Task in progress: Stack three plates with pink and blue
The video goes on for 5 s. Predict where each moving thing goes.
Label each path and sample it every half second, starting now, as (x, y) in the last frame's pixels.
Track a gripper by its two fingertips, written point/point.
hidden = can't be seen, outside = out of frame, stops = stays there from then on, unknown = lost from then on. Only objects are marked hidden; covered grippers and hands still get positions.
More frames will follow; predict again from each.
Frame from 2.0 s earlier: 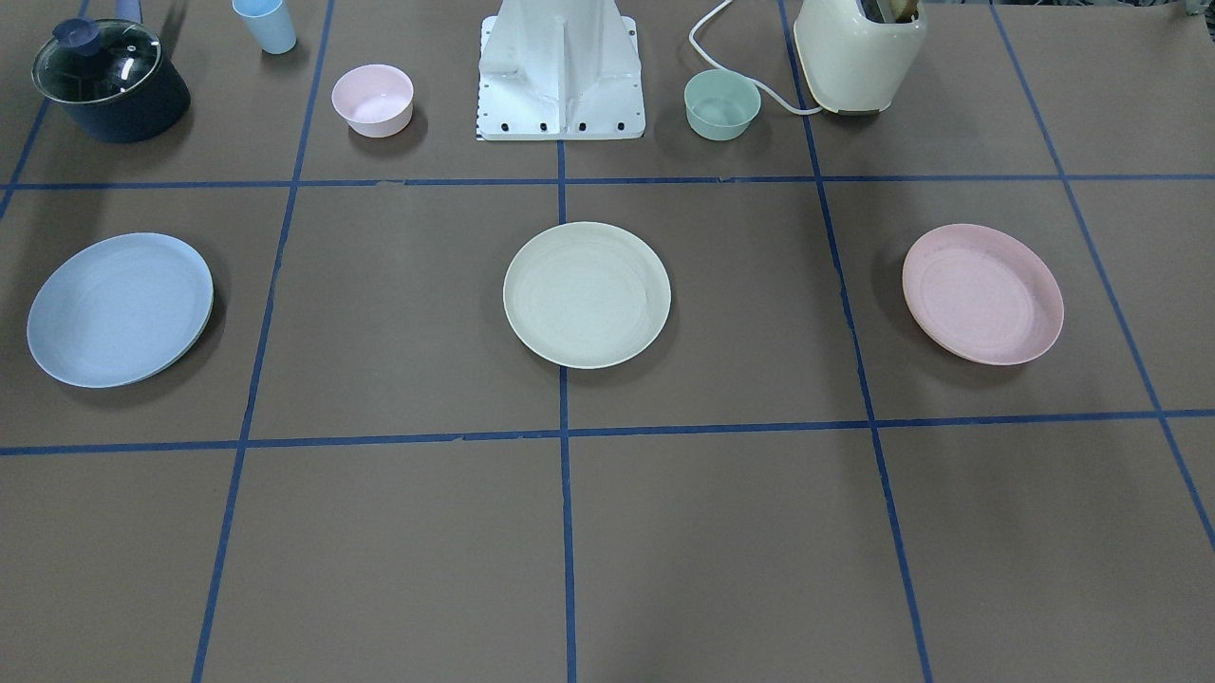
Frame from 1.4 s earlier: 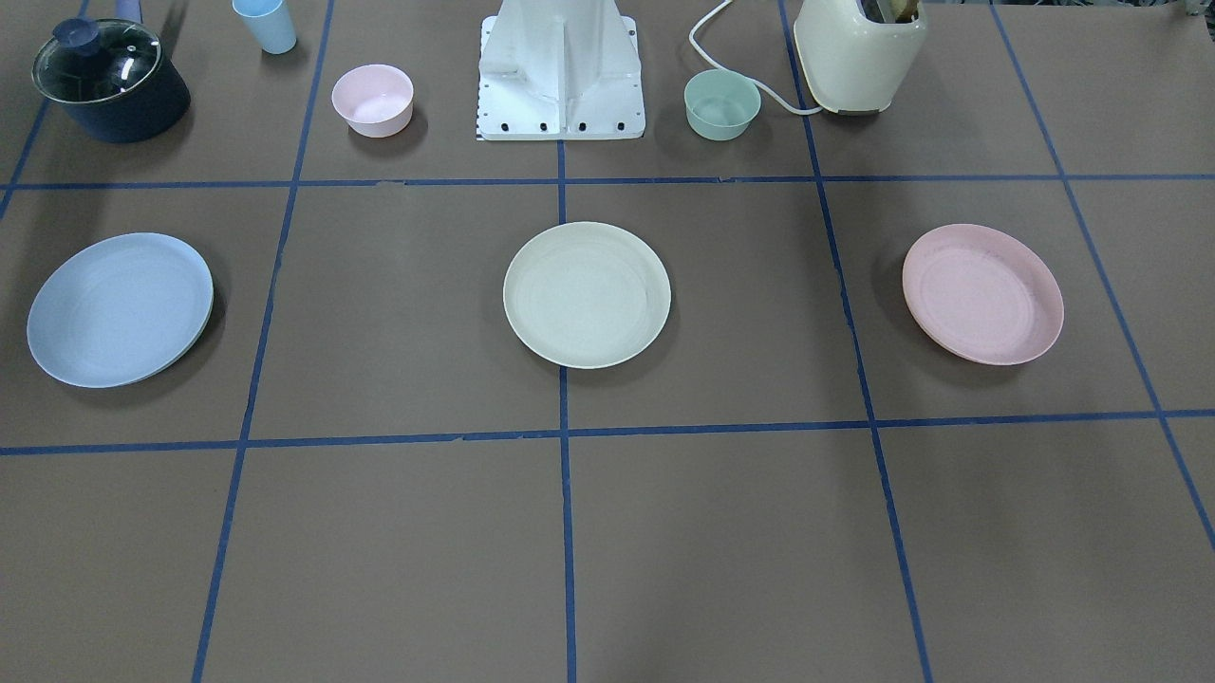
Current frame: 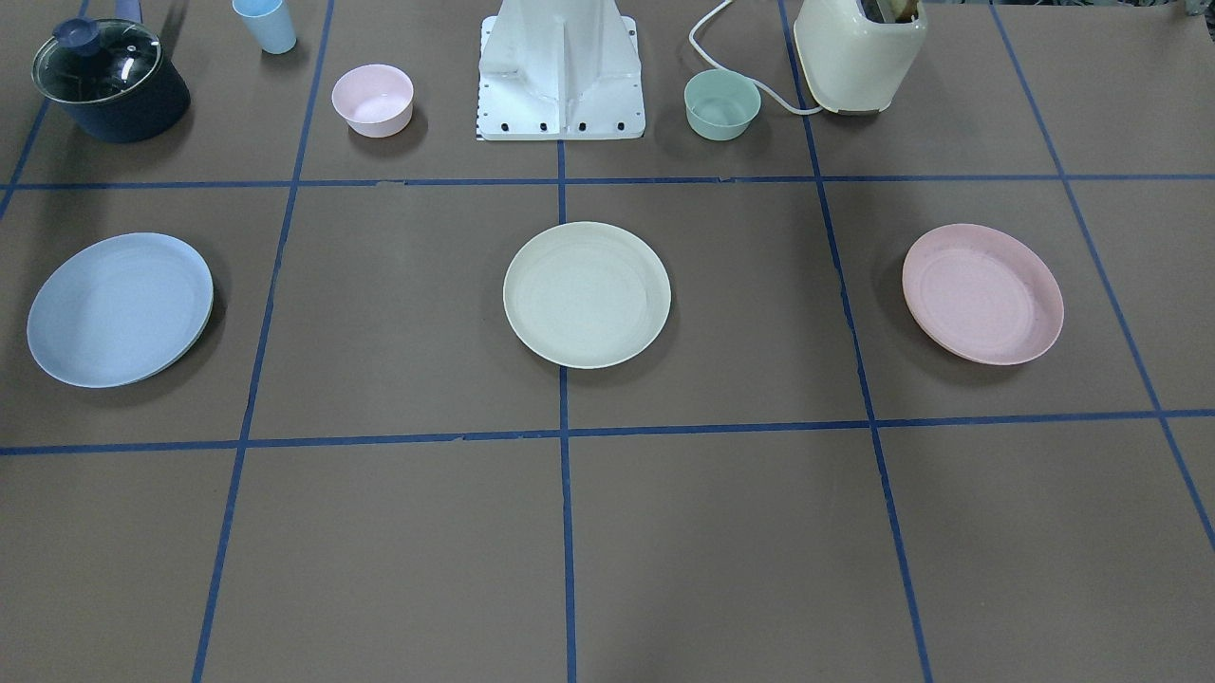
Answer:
pink plate: (981, 294) (981, 294) (981, 294) (981, 294) (981, 294) (977, 291) (952, 276) (890, 243) (755, 253) (621, 262) (591, 272)
robot's left gripper: outside outside/(1183, 202) (1157, 271)/(1089, 248) (1094, 293)/(1038, 280) (1083, 302)/(1038, 293) (1061, 304)/(1046, 301) (1032, 293)/(1029, 292) (982, 262)/(980, 261) (837, 248)/(835, 247) (697, 256)/(694, 256) (670, 268)/(668, 268)

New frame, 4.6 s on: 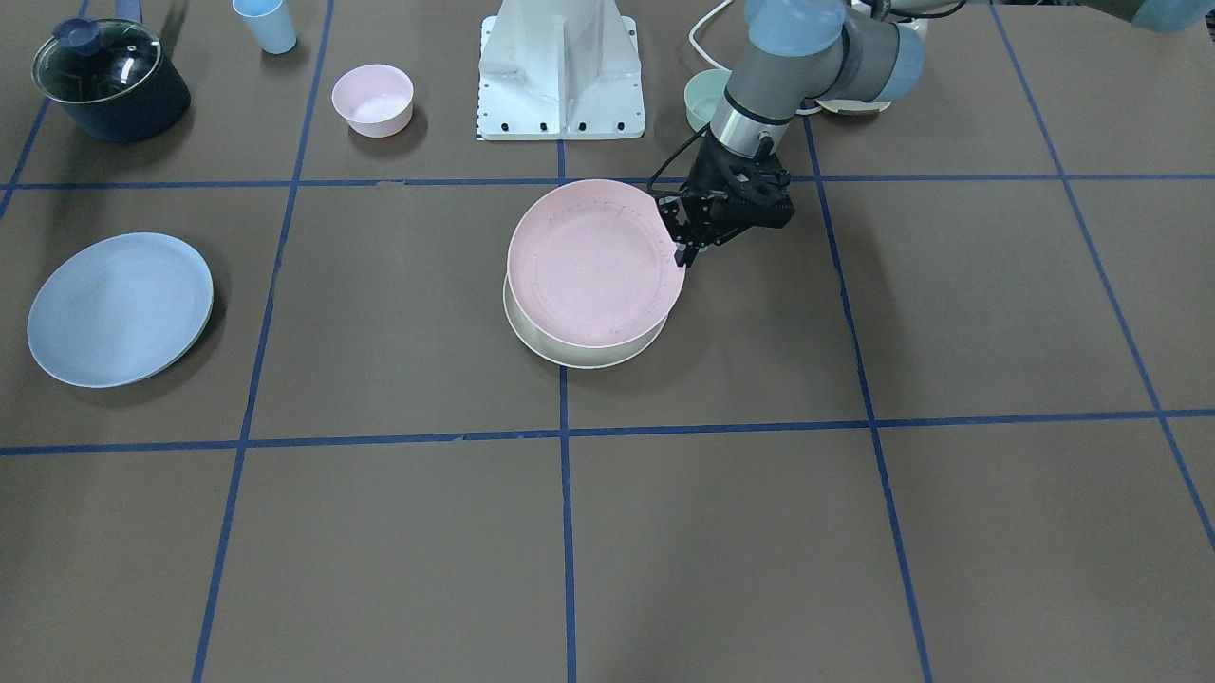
pink plate: (594, 264) (590, 274) (587, 285) stops
blue plate: (120, 309) (120, 309) (120, 309) (120, 309) (122, 309) (150, 311) (178, 313) (209, 314) (344, 300) (471, 287) (518, 287)
robot's left gripper: (685, 260)/(683, 259) (669, 267)/(666, 267) (751, 253)/(691, 238) (1005, 247)/(925, 221) (1121, 239)/(1034, 215) (1126, 244)/(1039, 220) (1126, 244)/(1039, 221) (1127, 245)/(1041, 222) (1187, 240)/(1101, 219) outside/(1179, 210) outside/(1183, 208)
robot's right gripper: outside outside outside outside (43, 281)/outside (73, 293)/(26, 297) (66, 297)/(60, 298) (114, 314)/(111, 315) (267, 318)/(264, 319) (440, 278)/(438, 279) (494, 268)/(491, 268)

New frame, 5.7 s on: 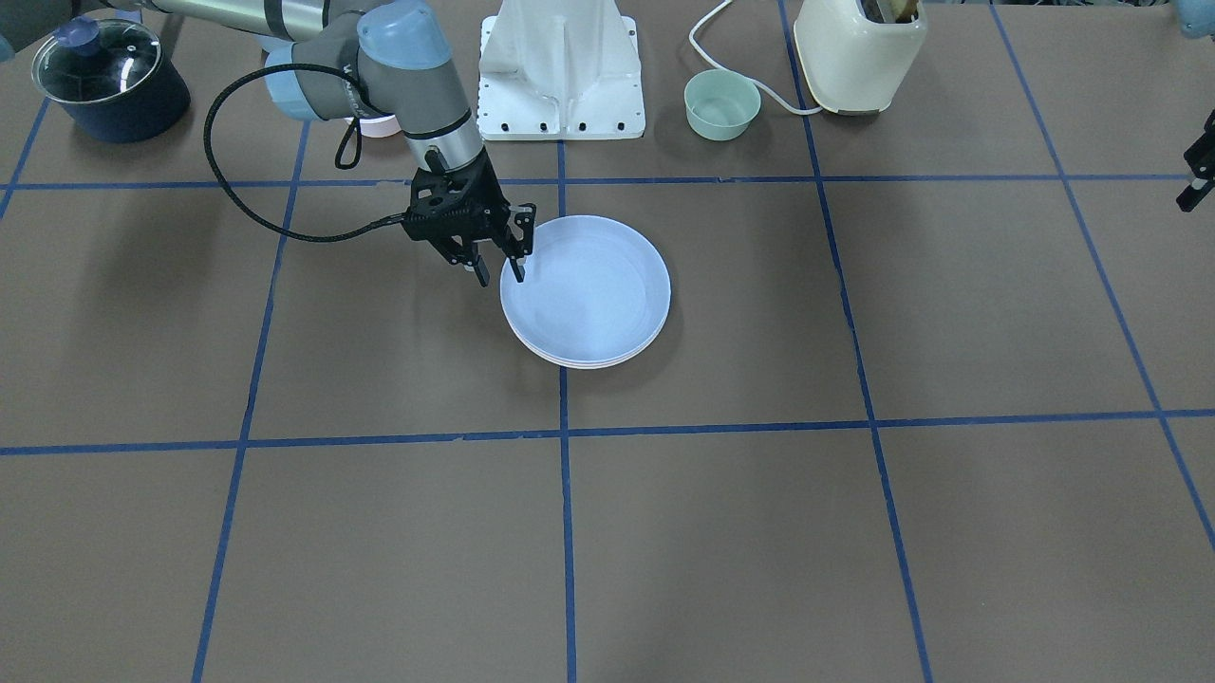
robot's left gripper: outside/(1183, 209) outside/(1188, 214) outside outside outside stops
robot's right gripper: (519, 271)/(494, 274) (489, 280)/(421, 285) (247, 326)/(155, 343) outside outside outside stops

